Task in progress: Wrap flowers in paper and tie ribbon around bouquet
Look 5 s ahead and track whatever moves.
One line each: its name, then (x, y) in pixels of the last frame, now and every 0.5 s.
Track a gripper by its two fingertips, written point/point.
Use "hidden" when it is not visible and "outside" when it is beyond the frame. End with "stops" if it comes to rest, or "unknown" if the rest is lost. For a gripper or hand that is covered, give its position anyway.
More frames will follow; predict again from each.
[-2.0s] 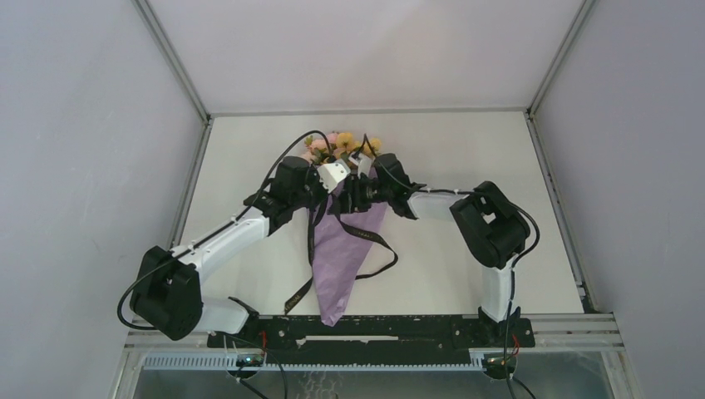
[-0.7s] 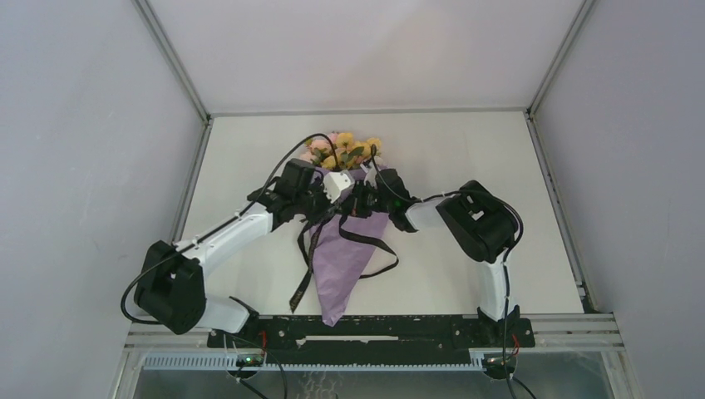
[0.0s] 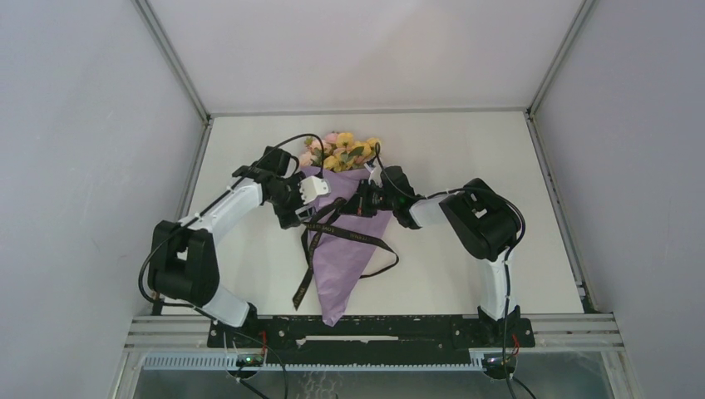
black ribbon: (335, 242) (337, 242) (342, 242) (346, 242) (349, 242) (350, 241) (340, 232) stops
robot's left gripper: (293, 202)/(299, 224) (297, 219)/(299, 230) (300, 216)/(300, 218) (328, 220)/(326, 247) (332, 230)/(330, 255) (335, 237)/(335, 237) (345, 215)/(345, 215) stops
robot's right gripper: (339, 211)/(339, 211) (341, 204)/(341, 204) (369, 193)/(369, 193) (375, 193)/(375, 193) (377, 192)/(377, 192) (391, 197)/(391, 197) (375, 232)/(375, 232) (344, 249)/(348, 248) (368, 237)/(378, 237) (373, 253)/(373, 253) (360, 253)/(360, 253)

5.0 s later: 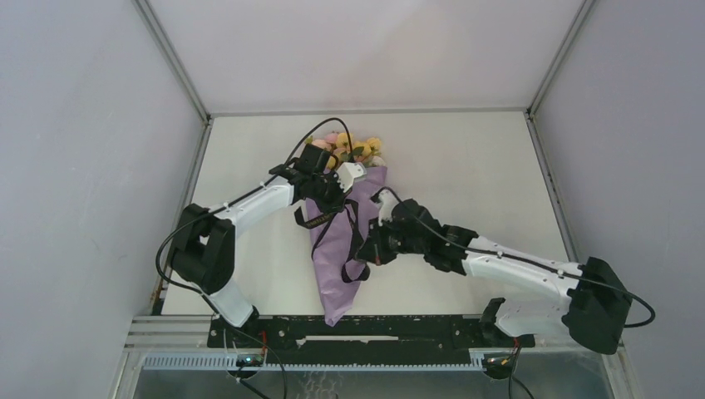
robot's left gripper: (343, 210)/(343, 210) (343, 208)/(343, 208) (342, 219)/(342, 219) (339, 235)/(339, 235) (335, 240)/(335, 240) (334, 241)/(334, 241) (309, 233)/(308, 255) (305, 228)/(303, 244) (306, 245)/(306, 245) (295, 239)/(295, 239) (298, 242)/(298, 242)
robot's right gripper: (358, 254)/(358, 254) (347, 242)/(347, 242) (345, 244)/(353, 241) (379, 214)/(387, 215) (339, 225)/(348, 225) (346, 233)/(349, 233) (355, 230)/(355, 230) (354, 225)/(354, 225) (363, 220)/(363, 220) (423, 203)/(423, 203) (359, 213)/(370, 214)

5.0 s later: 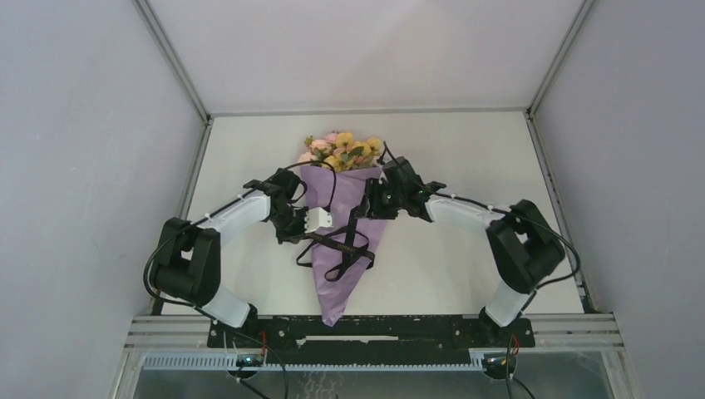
black ribbon: (343, 246) (340, 250) (339, 248) (338, 245) (339, 241) (340, 240) (340, 240) (342, 239) (346, 236) (359, 235) (391, 235)
robot's left gripper: (298, 243)/(298, 243) (303, 246)/(303, 246) (307, 246)/(307, 246) (307, 246)/(307, 246) (307, 246)/(307, 246) (306, 245)/(306, 245) (306, 245)/(306, 245) (307, 243)/(307, 243) (308, 243)/(308, 243) (299, 233)/(299, 234) (273, 229)/(273, 229)
robot's right gripper: (357, 215)/(369, 216) (342, 228)/(355, 232) (334, 223)/(341, 227) (331, 213)/(334, 215) (335, 214)/(335, 214) (341, 205)/(346, 207) (335, 200)/(347, 203) (330, 203)/(337, 204) (342, 201)/(342, 201) (427, 194)/(427, 194) (536, 215)/(536, 215)

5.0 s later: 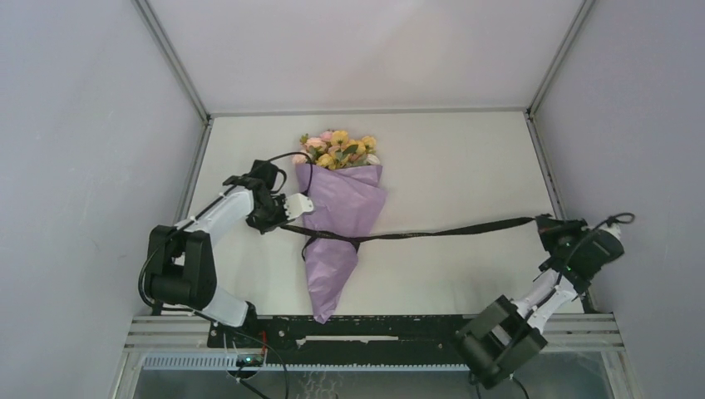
flower bouquet in purple paper: (337, 212) (337, 212) (337, 212) (337, 212) (337, 212) (337, 212) (337, 212) (337, 212) (337, 212) (335, 207) (341, 192)
black ribbon: (392, 235) (369, 237) (347, 238) (338, 239) (332, 240) (330, 240) (328, 241) (331, 241) (334, 240) (378, 229) (410, 232)
robot's left gripper: (272, 229)/(272, 229) (256, 235)/(257, 238) (322, 186)/(327, 218) (383, 172)/(381, 202) (395, 188)/(395, 188) (388, 183)/(388, 183) (379, 186)/(379, 189) (288, 224)/(294, 248) (287, 242)/(288, 259) (274, 245)/(274, 245) (254, 242)/(254, 242)
robot's right gripper: (538, 216)/(538, 216) (524, 206)/(524, 206) (425, 154)/(425, 154) (387, 149)/(387, 149) (389, 159)/(397, 151) (381, 224)/(394, 208) (373, 199)/(373, 199) (375, 197)/(375, 197) (377, 196)/(377, 196) (443, 193)/(443, 193) (517, 230)/(517, 230)

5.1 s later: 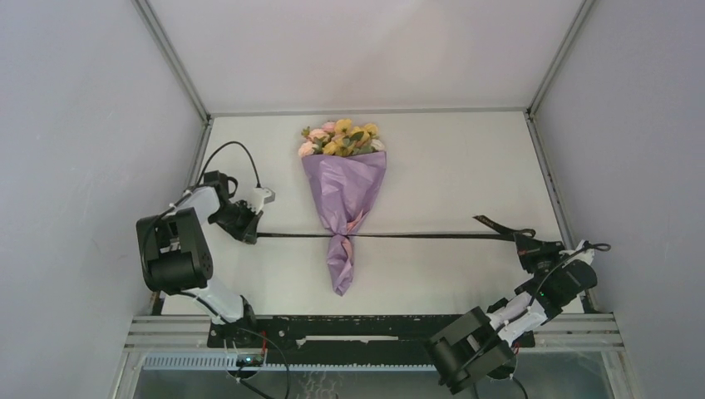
flower bouquet in purple paper: (343, 190) (342, 190) (342, 190) (340, 195) (341, 214) (342, 226) stops
black ribbon: (414, 234) (412, 237) (375, 236) (363, 246) (368, 263) (368, 271) (365, 270) (363, 269) (362, 273) (365, 272) (369, 269)
robot's left gripper: (254, 242)/(254, 242) (248, 241)/(248, 241) (290, 212)/(290, 212) (309, 243)/(309, 243) (324, 257)/(324, 257) (320, 243)/(320, 243) (319, 248)/(319, 248) (318, 251)/(318, 251) (299, 248)/(307, 275) (329, 248)/(340, 264) (342, 256)/(346, 260)
robot's right gripper: (518, 233)/(518, 233) (510, 236)/(510, 236) (426, 209)/(426, 209) (395, 253)/(420, 246) (342, 268)/(351, 240) (337, 272)/(342, 250) (332, 264)/(334, 257) (328, 265)/(328, 265) (333, 259)/(333, 259) (333, 254)/(333, 254) (335, 249)/(335, 249)

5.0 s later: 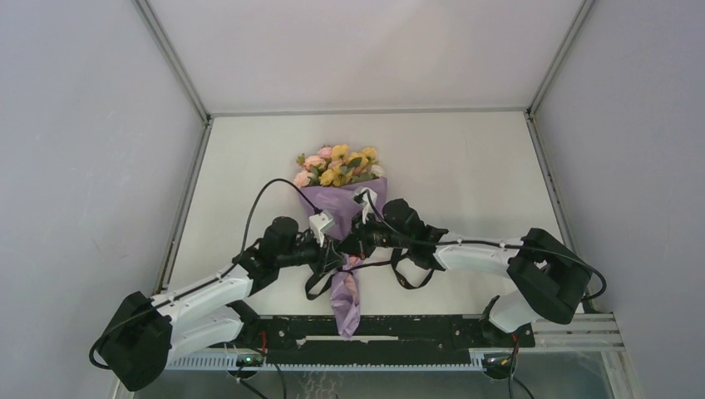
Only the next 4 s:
black ribbon: (369, 269) (369, 269) (372, 265) (364, 263) (356, 259) (352, 259) stops
robot's right gripper: (335, 249)/(335, 249) (338, 249)/(342, 246) (386, 257)/(402, 256) (392, 274)/(392, 274) (340, 200)/(340, 200) (313, 176)/(313, 176) (331, 189)/(340, 186) (335, 232)/(342, 227) (328, 239)/(333, 235)

